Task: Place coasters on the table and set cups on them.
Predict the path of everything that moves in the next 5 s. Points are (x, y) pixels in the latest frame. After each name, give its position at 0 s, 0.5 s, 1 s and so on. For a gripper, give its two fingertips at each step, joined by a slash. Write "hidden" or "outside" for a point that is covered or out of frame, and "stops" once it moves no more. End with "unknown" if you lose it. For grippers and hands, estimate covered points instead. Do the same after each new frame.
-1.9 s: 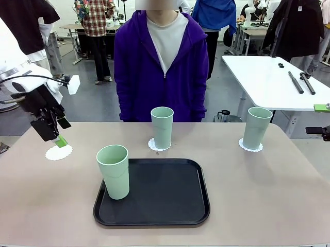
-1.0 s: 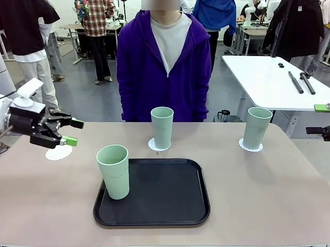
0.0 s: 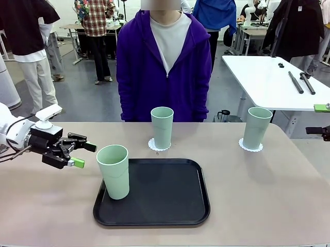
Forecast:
light green cup: (114, 172) (114, 172) (114, 172) (114, 172) (114, 172) (115, 172) (116, 172) (102, 151) (88, 130) (74, 114) (64, 113)
robot's left gripper: (82, 165)/(95, 150) (83, 166)/(95, 150) (91, 176)/(103, 159) (94, 182)/(108, 166) (101, 185)/(115, 168) (107, 188)/(121, 171) (117, 186)/(125, 176) (109, 178)/(120, 163) (77, 122)/(86, 113) (78, 124)/(87, 115) (63, 119)/(68, 113)

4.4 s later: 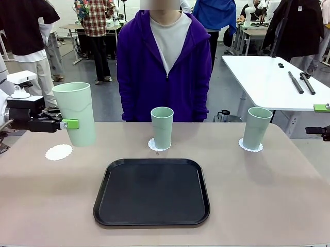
light green cup: (76, 114) (66, 113) (56, 113) (45, 113) (45, 113) (49, 121) (51, 127) (50, 131) (51, 133) stops
robot's left gripper: (77, 123)/(86, 114) (68, 120)/(74, 113) (52, 122)/(53, 115) (51, 121)/(52, 114) (51, 121)/(52, 114) (53, 129)/(58, 120) (54, 138)/(59, 127) (53, 141)/(58, 131) (53, 145)/(59, 135) stops

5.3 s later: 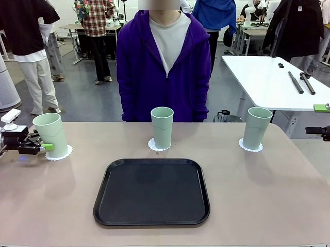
robot's left gripper: (52, 148)/(60, 137) (51, 149)/(59, 138) (47, 152)/(55, 139) (42, 154)/(50, 141) (21, 138)/(22, 128) (16, 121)/(9, 111) outside (1, 123)/outside outside outside outside

